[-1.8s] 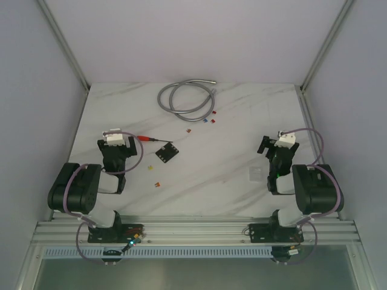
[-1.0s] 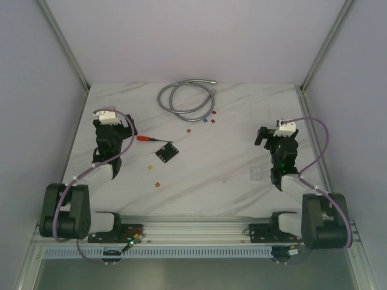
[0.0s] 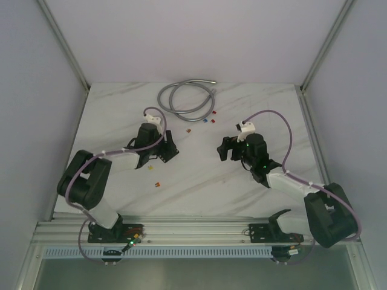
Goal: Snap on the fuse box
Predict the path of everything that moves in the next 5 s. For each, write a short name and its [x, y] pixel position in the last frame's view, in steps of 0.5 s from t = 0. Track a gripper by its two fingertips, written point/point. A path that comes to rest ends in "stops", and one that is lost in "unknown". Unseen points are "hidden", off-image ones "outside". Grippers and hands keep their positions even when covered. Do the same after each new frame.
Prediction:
black fuse box: [167, 153] [180, 164] [185, 167] stops
robot's left gripper: [163, 146]/[176, 147] [177, 156]/[190, 156] [177, 151]/[192, 149] [154, 156]/[167, 151] [151, 162]/[164, 157] [154, 174]/[165, 171] [154, 182]/[165, 179] [159, 187]/[169, 185] [157, 183]/[167, 182] [156, 186]/[165, 185] [161, 184]/[166, 183]
robot's right gripper: [218, 148]/[235, 144] [217, 150]/[233, 146] [202, 165]/[217, 158] [190, 174]/[200, 165] [198, 161]/[209, 154] [199, 159]/[213, 151] [202, 164]/[216, 155] [204, 166]/[220, 157] stops

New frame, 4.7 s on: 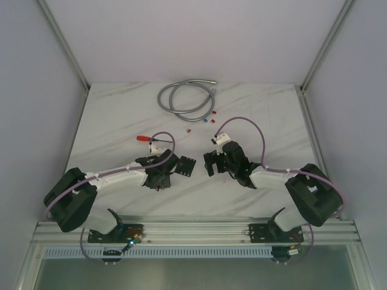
small orange blade fuse: hidden hidden hidden hidden [165, 186] [165, 186] [165, 186] [165, 186] [166, 187] [182, 194] [206, 209]
robot's left gripper: [158, 185]/[166, 185] [161, 184]/[167, 183] [162, 187]/[169, 187] [163, 187]/[167, 187] [167, 182]/[170, 182] [161, 181]/[170, 181] [161, 184]/[169, 184] [163, 184]/[169, 184] [164, 184]/[168, 184] [168, 175]/[171, 175] [177, 157]/[179, 156]
robot's right gripper: [206, 165]/[222, 157] [206, 165]/[222, 157] [206, 165]/[222, 157] [206, 165]/[222, 157] [204, 167]/[220, 158] [202, 167]/[218, 158] [202, 167]/[218, 158] [202, 167]/[218, 158] [202, 167]/[218, 158] [199, 169]/[214, 159] [189, 170]/[201, 160]

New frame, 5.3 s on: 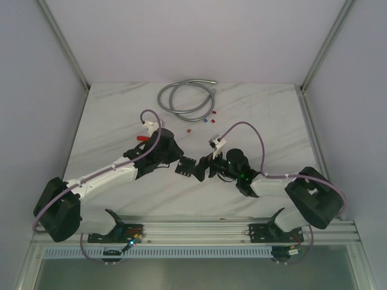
small orange blade fuse: [223, 219] [223, 219] [223, 219] [223, 219] [223, 219] [223, 219] [223, 219] hidden hidden [190, 152] [187, 151]
robot's left gripper: [178, 154]/[183, 152] [170, 157]/[180, 153] [152, 157]/[170, 152] [149, 159]/[167, 154] [149, 159]/[167, 154] [150, 160]/[168, 155] [150, 160]/[168, 156] [150, 160]/[168, 156] [163, 160]/[176, 155] [178, 153]/[185, 149] [184, 149]/[187, 146]
robot's right gripper: [189, 169]/[201, 159] [199, 176]/[214, 169] [209, 203]/[225, 199] [215, 217]/[227, 215] [218, 218]/[229, 217] [220, 219]/[228, 218] [223, 220]/[227, 219] [213, 207]/[217, 207] [194, 178]/[197, 176] [192, 156]/[195, 154] [186, 154]/[189, 151]

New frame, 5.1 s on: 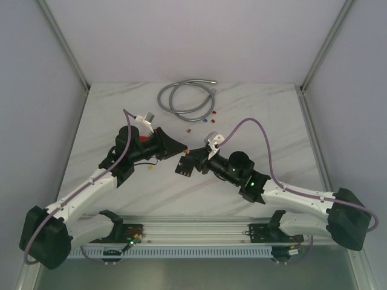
robot's left gripper: [185, 148]/[187, 146] [186, 149]/[187, 148] [186, 149]/[186, 149] [182, 146]/[182, 146] [184, 151]/[184, 151] [184, 157]/[184, 157] stops
robot's right gripper: [186, 154]/[189, 151] [185, 155]/[188, 152] [184, 156]/[189, 150] [194, 153]/[207, 144] [200, 155]/[216, 147] [199, 158]/[215, 151] [199, 159]/[215, 152] stops

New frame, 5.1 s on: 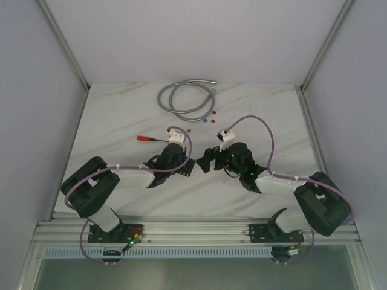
robot's right gripper: [197, 160]/[212, 153] [197, 161]/[212, 153] [197, 161]/[211, 153] [198, 160]/[213, 153] [200, 158]/[216, 151] [200, 158]/[216, 151] [201, 158]/[216, 151] [200, 158]/[216, 152] [196, 157]/[211, 152] [193, 160]/[205, 157] [192, 163]/[204, 161]

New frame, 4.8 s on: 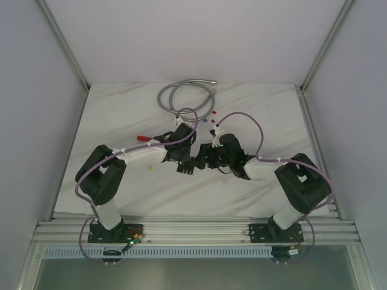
black fuse box: [186, 165] [186, 167] [186, 168] [185, 170] [185, 172] [187, 171] [190, 171] stops
robot's left gripper: [185, 160]/[185, 160] [186, 161]/[186, 161] [186, 162]/[186, 162] [181, 166]/[186, 166] [172, 170]/[175, 169] [174, 176]/[175, 176] [183, 176]/[186, 175] [174, 173]/[180, 171] [178, 173]/[181, 171] [179, 171]/[182, 169] [180, 170]/[182, 169]
robot's right gripper: [193, 163]/[204, 160] [192, 164]/[204, 162] [192, 164]/[204, 161] [192, 163]/[204, 160] [193, 163]/[205, 160] [194, 163]/[207, 161] [193, 158]/[204, 155] [188, 162]/[192, 160] [187, 164]/[189, 163] [187, 165]/[188, 165] [189, 166]/[189, 166]

